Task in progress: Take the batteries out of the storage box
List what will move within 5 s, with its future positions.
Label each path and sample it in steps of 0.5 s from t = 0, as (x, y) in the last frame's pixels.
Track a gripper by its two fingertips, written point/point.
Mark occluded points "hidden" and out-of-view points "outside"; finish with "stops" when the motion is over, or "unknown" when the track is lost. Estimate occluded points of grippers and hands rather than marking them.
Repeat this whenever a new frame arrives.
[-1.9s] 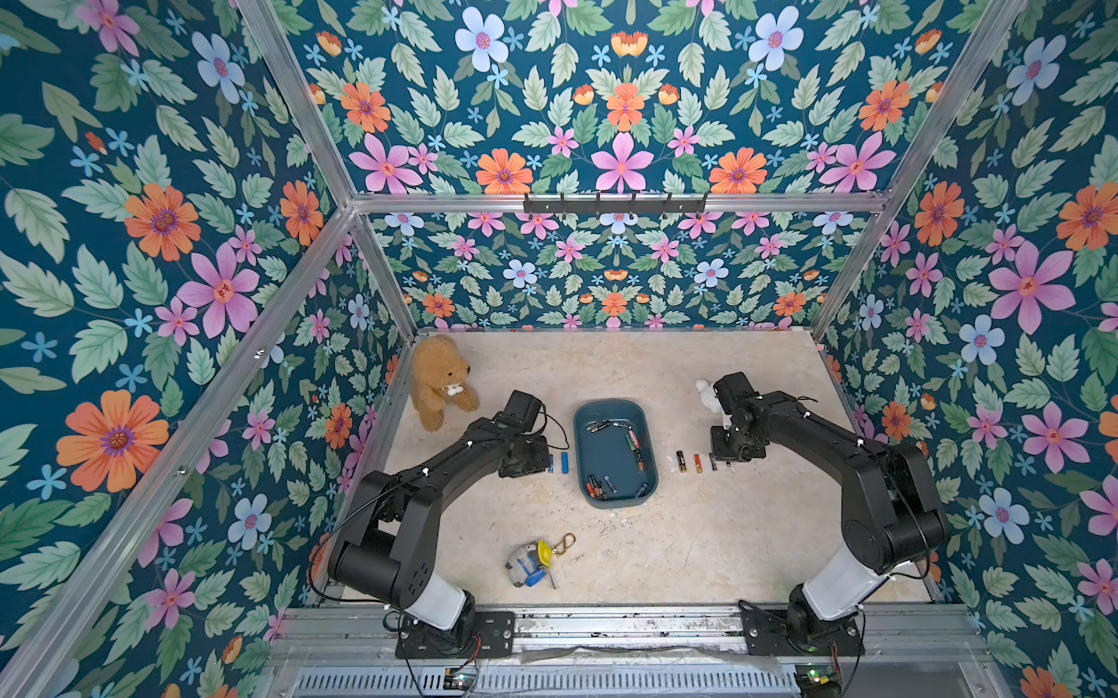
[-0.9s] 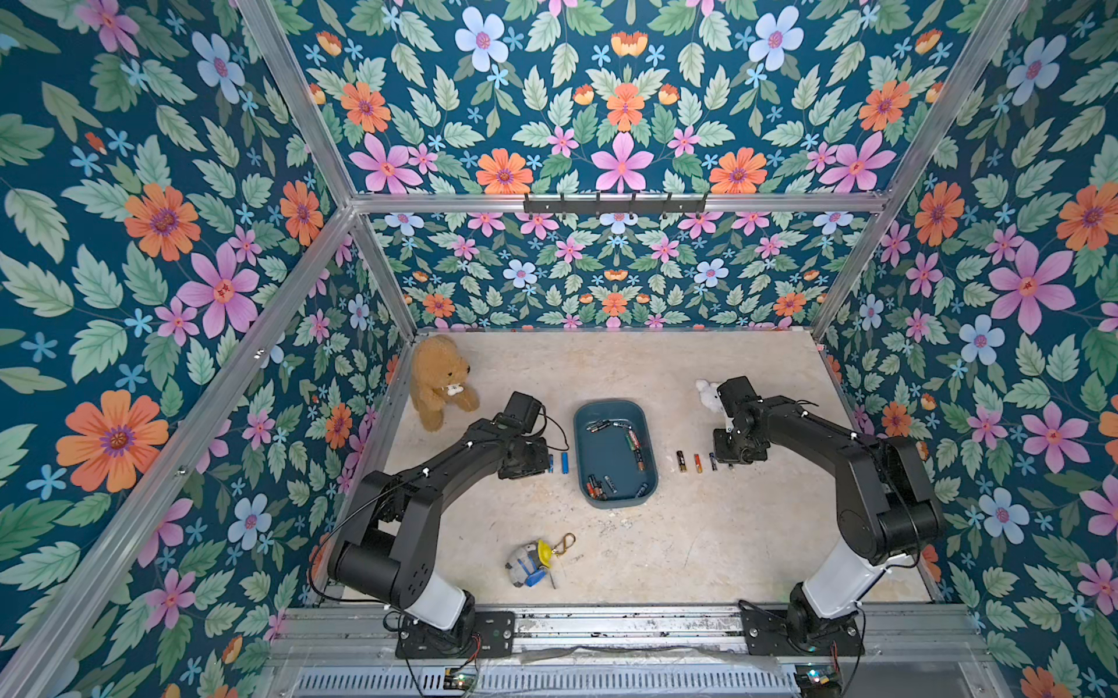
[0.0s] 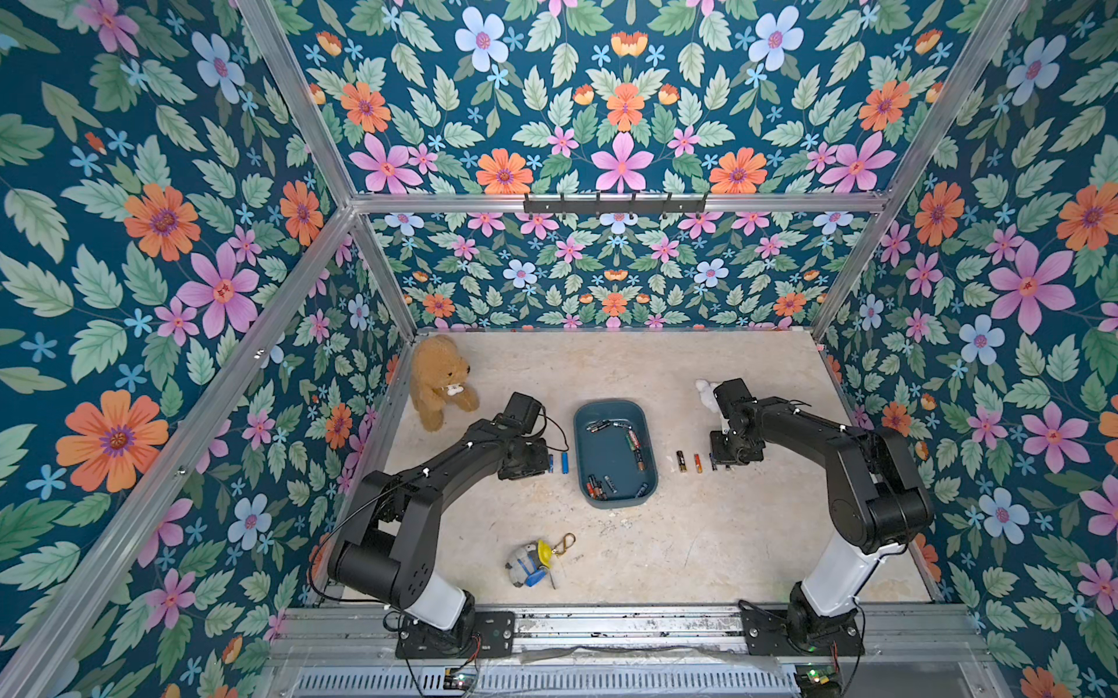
left gripper: (533, 464)/(545, 464) (533, 464)/(545, 464) (533, 462)/(545, 462) (533, 460)/(545, 460) (543, 442)/(555, 442) (576, 428)/(589, 428) (603, 435)/(616, 436) (619, 451)/(631, 452) (628, 458)/(639, 460) stops
right gripper: (723, 461)/(730, 461) (723, 461)/(730, 461) (721, 456)/(733, 456) (713, 437)/(725, 437) (698, 426)/(710, 426) (702, 429)/(714, 429) (711, 432)/(723, 432) stops

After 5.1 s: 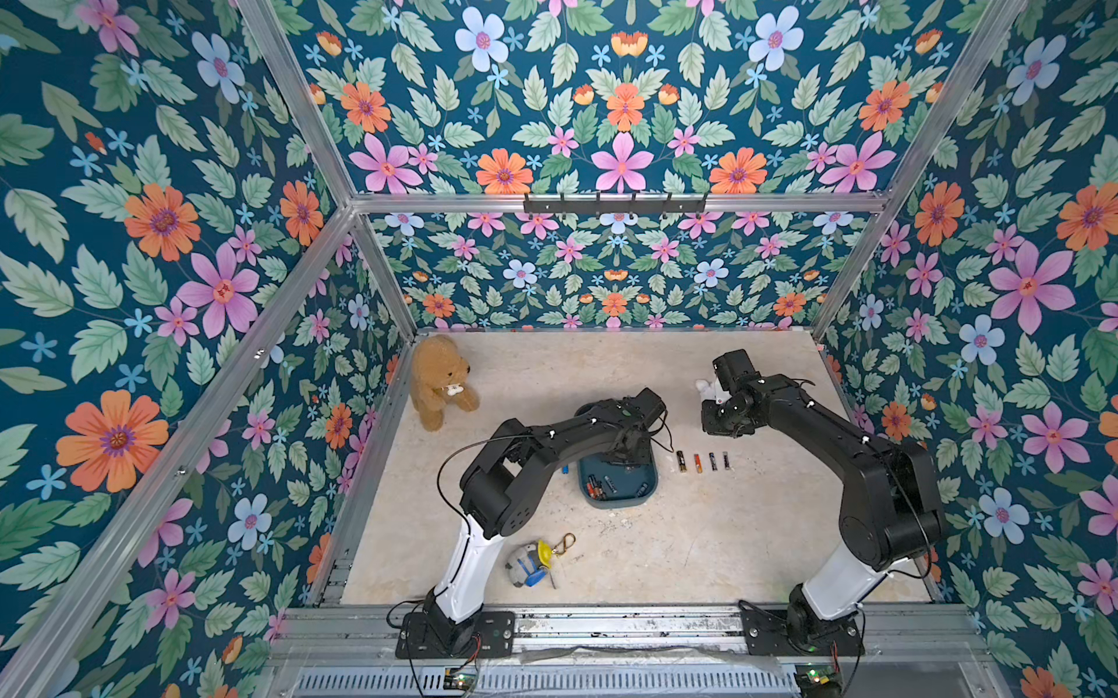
left gripper: (632, 459)/(639, 461) (624, 449)/(631, 451) (585, 442)/(592, 442) (544, 444)/(551, 444) (522, 456)/(529, 456) stops

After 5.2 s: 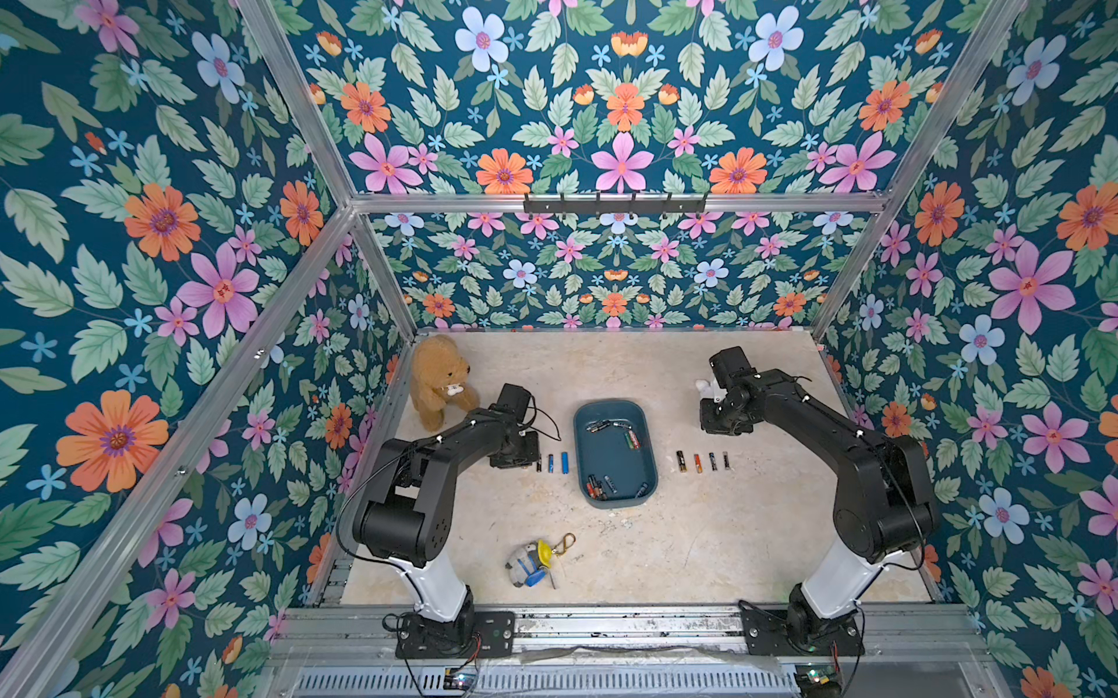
right gripper: (713, 431)/(725, 431) (713, 431)/(725, 431) (713, 431)/(725, 431) (678, 425)/(690, 424) (643, 419)/(655, 417) (625, 433)/(638, 429) (624, 440)/(636, 436) (626, 441)/(635, 439) (627, 439)/(634, 437) (648, 436)/(655, 435) (673, 433)/(680, 433)

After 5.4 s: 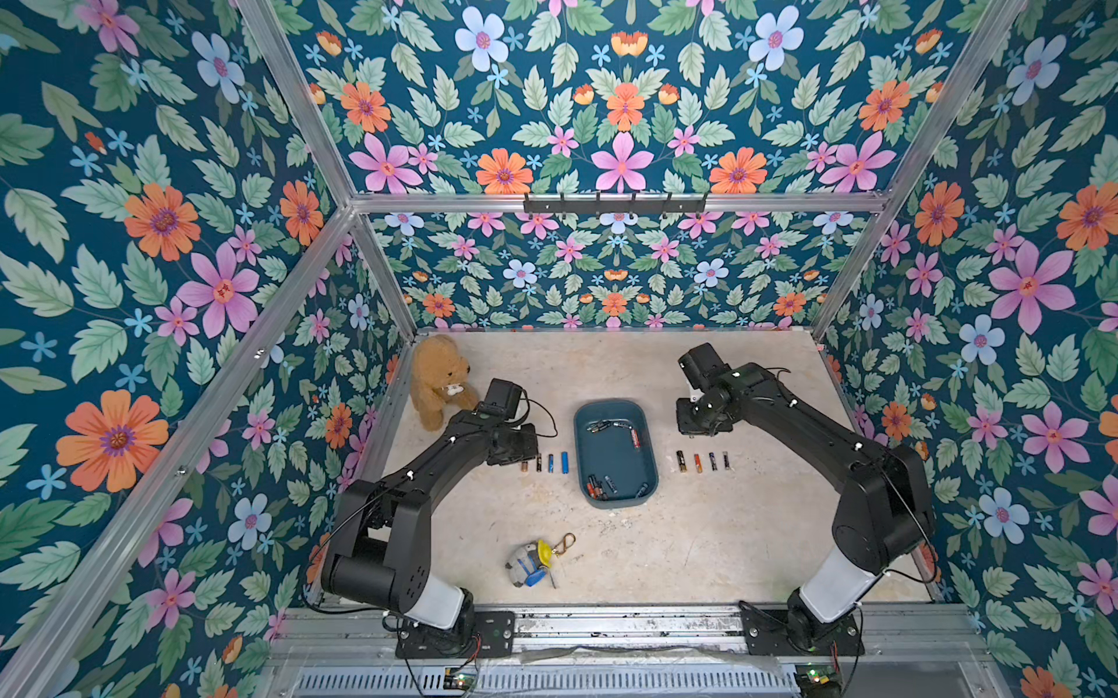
left gripper: (517, 454)/(529, 454) (517, 454)/(529, 454) (517, 455)/(529, 455) (517, 455)/(529, 455) (517, 455)/(529, 455) (517, 455)/(529, 455) (518, 450)/(530, 450) (518, 445)/(530, 445) (519, 440)/(531, 440) (544, 435)/(557, 436) (570, 430)/(582, 432)
right gripper: (693, 431)/(701, 431) (735, 445)/(742, 445) (739, 452)/(746, 452) (737, 455)/(744, 455) (735, 457)/(742, 457) (735, 461)/(742, 461) (735, 457)/(744, 457) (734, 454)/(745, 454) (734, 450)/(746, 450) (727, 444)/(739, 444) (720, 439)/(732, 439)

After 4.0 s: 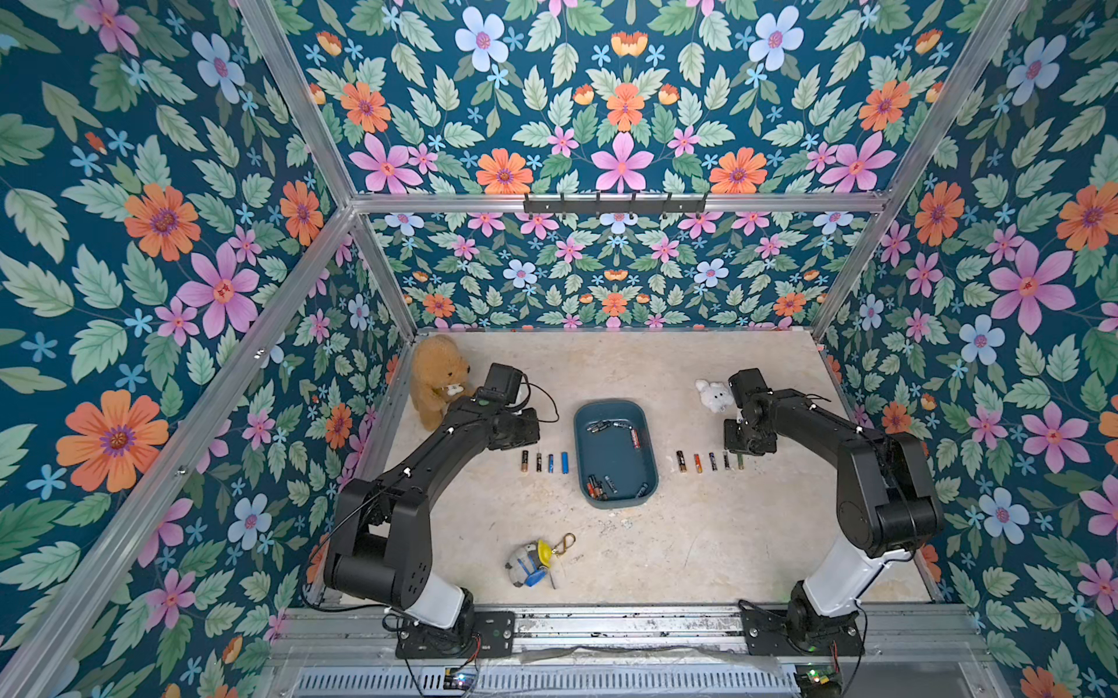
left gripper: (519, 440)/(531, 440) (544, 435)/(557, 436) (570, 430)/(582, 432) (596, 426)/(608, 428) (597, 429)/(610, 433) (603, 433)/(610, 436) (603, 429)/(610, 433) (599, 421)/(606, 422) (543, 431)/(550, 431) (508, 457)/(515, 459) (507, 460)/(514, 460)
right gripper: (734, 450)/(746, 450) (727, 444)/(739, 444) (720, 439)/(732, 439) (713, 433)/(725, 433) (711, 431)/(723, 431) (711, 431)/(723, 431) (711, 431)/(723, 431) (702, 428)/(715, 428) (690, 424)/(702, 424) stops

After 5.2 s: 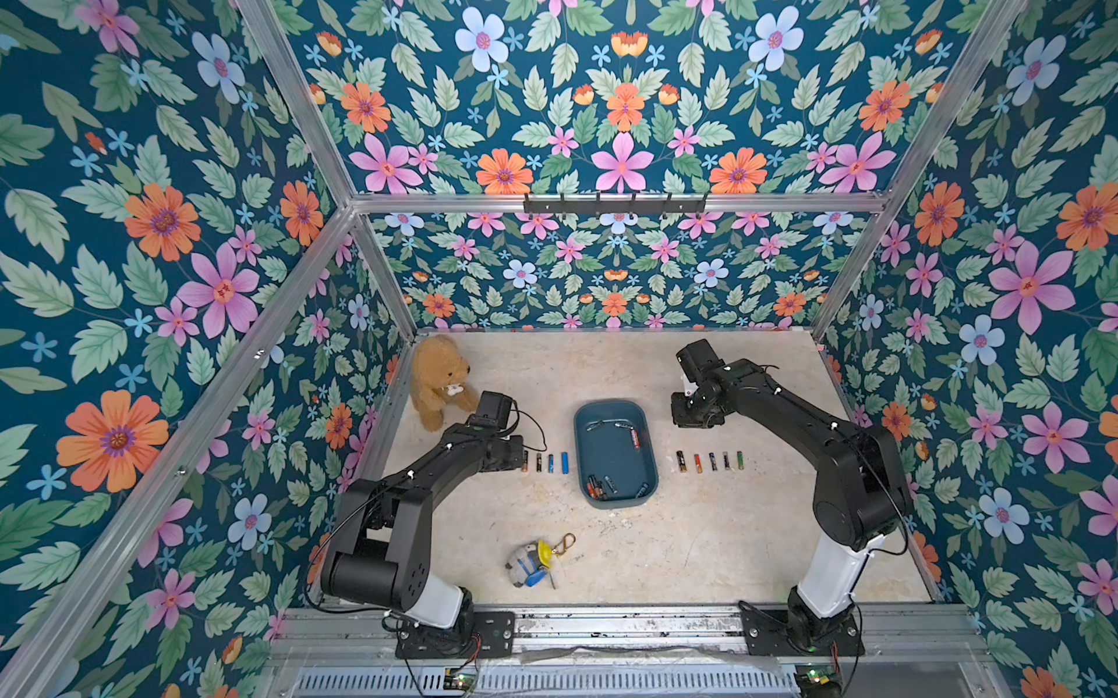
right gripper: (685, 424)/(697, 424) (685, 424)/(697, 424) (685, 422)/(697, 422) (685, 422)/(697, 422) (685, 421)/(697, 421) (685, 421)/(697, 421) (681, 419)/(693, 419) (649, 420)/(661, 419) (623, 428)/(635, 424) (618, 435)/(631, 431) (621, 439)/(631, 435)

